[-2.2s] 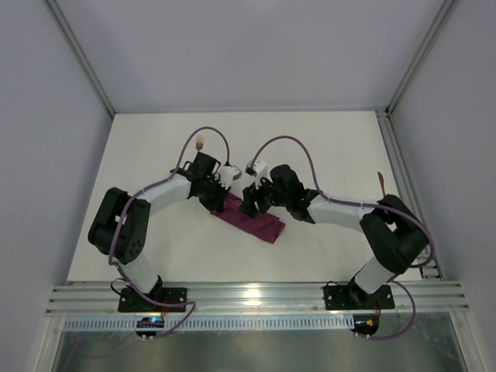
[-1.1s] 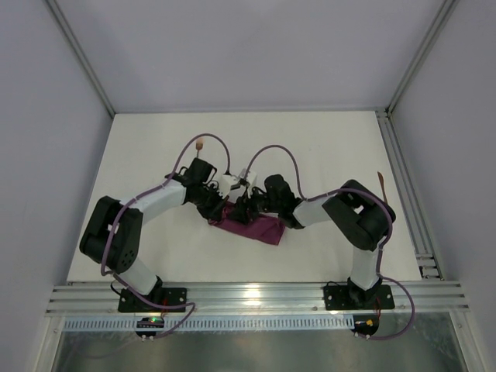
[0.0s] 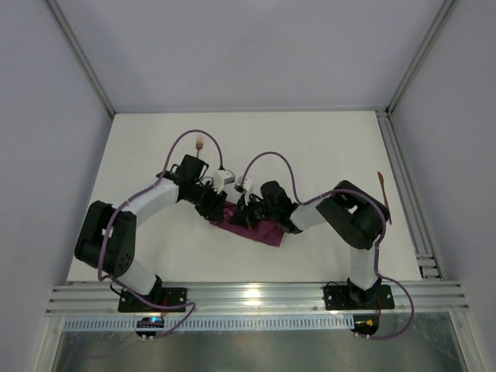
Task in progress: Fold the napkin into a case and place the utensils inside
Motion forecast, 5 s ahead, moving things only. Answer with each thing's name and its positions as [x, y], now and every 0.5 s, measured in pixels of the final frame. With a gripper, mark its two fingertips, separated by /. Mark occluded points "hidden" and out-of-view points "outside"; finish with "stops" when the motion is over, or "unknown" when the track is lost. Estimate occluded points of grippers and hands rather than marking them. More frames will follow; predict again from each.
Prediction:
purple cloth napkin: [248, 224] [249, 226] [249, 230] [251, 231] [256, 235] [253, 230] [251, 224] [249, 217] [246, 210] [245, 207] [245, 206]
robot's left gripper: [219, 215]/[223, 220] [215, 194]/[218, 197] [222, 208]/[225, 214] [225, 205]/[228, 211] [230, 210]/[230, 210] [220, 216]/[220, 216] [217, 214]/[217, 214] [220, 216]/[220, 216] [218, 211]/[218, 211] [214, 202]/[214, 202] [214, 202]/[215, 203]
robot's right gripper: [229, 221]/[229, 221] [231, 223]/[231, 223] [231, 226]/[231, 226] [233, 228]/[233, 228] [238, 230]/[238, 230] [237, 229]/[237, 229] [235, 224]/[236, 223] [233, 214]/[235, 212] [231, 207]/[231, 207] stops

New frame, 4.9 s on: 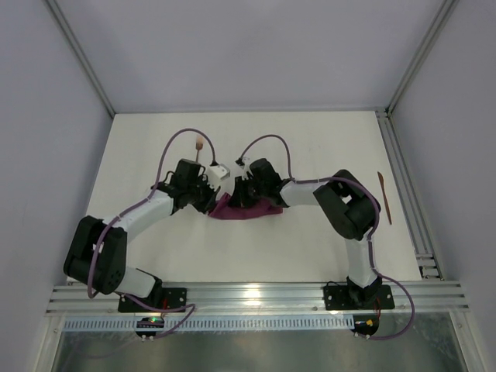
robot's left gripper: [215, 205]/[215, 205] [217, 197]/[222, 204] [220, 194]/[225, 202] [227, 200]/[227, 200] [223, 208]/[223, 208] [224, 207]/[224, 207] [223, 208]/[223, 208] [223, 209]/[223, 209] [220, 208]/[220, 208] [216, 193]/[229, 213] [207, 197]/[216, 206]
robot's right gripper: [230, 205]/[231, 205] [230, 204]/[231, 204] [231, 204]/[231, 204] [231, 204]/[231, 204] [233, 200]/[237, 199] [239, 200]/[244, 200] [229, 204]/[232, 205] [225, 206]/[228, 207] [223, 205]/[223, 205] stops

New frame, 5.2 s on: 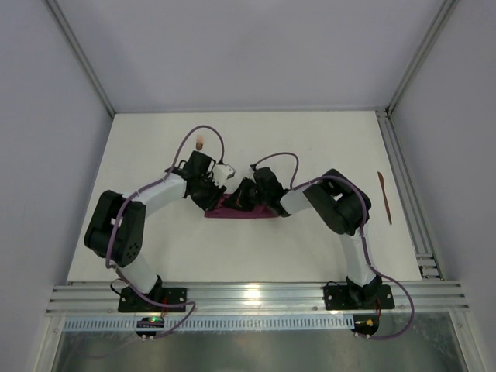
purple cloth napkin: [242, 206] [242, 205] [241, 204] [240, 202] [239, 199] [238, 199] [238, 199] [237, 197] [236, 194] [231, 186] [228, 182]
robot's right gripper: [224, 205]/[224, 205] [220, 199]/[220, 199] [219, 197]/[219, 197] [218, 196]/[218, 196] [216, 195]/[219, 197] [219, 204]/[222, 205] [219, 210]/[219, 210] [215, 197]/[215, 197] [216, 197]/[216, 197] [211, 192]/[211, 192] [209, 191]/[209, 191]

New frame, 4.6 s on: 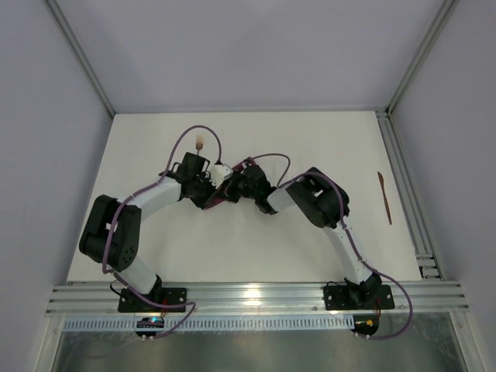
purple cloth napkin: [229, 183] [227, 181] [226, 180] [226, 179] [224, 178] [220, 175] [221, 174] [224, 174] [226, 182] [231, 198] [231, 198]
robot's left gripper: [211, 204]/[211, 204] [211, 206]/[211, 206] [205, 198]/[207, 201] [199, 184]/[207, 193] [204, 193]/[205, 193] [204, 192]/[204, 192] [201, 193]/[201, 193] [200, 193]/[200, 193] [201, 195]/[201, 195] [204, 210]/[204, 210] [204, 214]/[204, 214]
robot's right gripper: [211, 192]/[211, 192] [207, 191]/[207, 191] [208, 189]/[208, 189] [208, 189]/[208, 189] [207, 188]/[207, 188] [203, 184]/[203, 184] [228, 167]/[236, 171] [241, 160]/[253, 158] [246, 168]/[247, 168] [252, 203]/[252, 203] [263, 198]/[263, 198]

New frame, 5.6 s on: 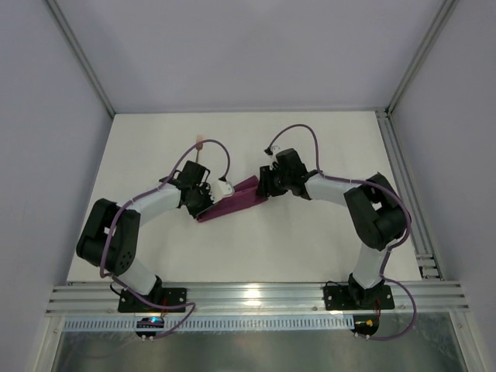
robot's left gripper: [203, 212]/[203, 212] [203, 211]/[203, 211] [202, 210]/[202, 210] [202, 209]/[202, 209] [201, 208]/[201, 208] [200, 208]/[200, 208] [204, 209]/[204, 209] [205, 208]/[205, 208] [202, 204]/[207, 209] stops
robot's right gripper: [257, 193]/[265, 191] [235, 160]/[246, 155] [238, 191]/[241, 189] [240, 196]/[242, 195] [236, 201]/[239, 199] [210, 207]/[212, 207] [208, 203]/[210, 203] [208, 207]/[212, 209] [207, 209]/[207, 209] [206, 208]/[206, 208] [203, 205]/[203, 205]

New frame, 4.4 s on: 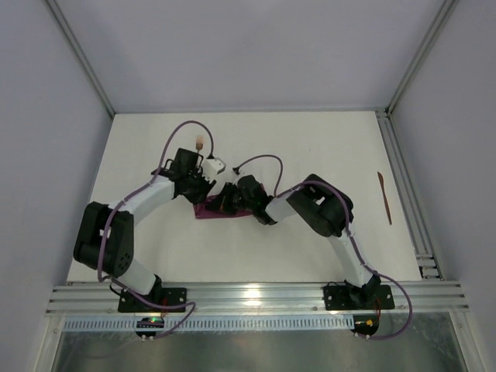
purple cloth napkin: [230, 203] [230, 202] [229, 201] [230, 198] [232, 197] [233, 196] [233, 196] [235, 200] [238, 219] [239, 230] [239, 234]
robot's left gripper: [201, 196]/[204, 200] [201, 204]/[201, 204] [204, 202]/[204, 202] [205, 205]/[205, 205] [206, 204]/[206, 204] [206, 204]/[206, 204] [207, 204]/[207, 204] [206, 205]/[206, 205] [209, 218]/[209, 218] [207, 222]/[207, 222] [208, 223]/[208, 223]
robot's right gripper: [206, 208]/[206, 208] [204, 205]/[204, 205] [202, 200]/[202, 200] [205, 197]/[207, 199] [228, 187]/[233, 190] [257, 191]/[272, 192] [253, 188]/[265, 188] [251, 186]/[263, 185] [250, 181]/[262, 174] [230, 221]/[236, 213] [226, 229]/[231, 225]

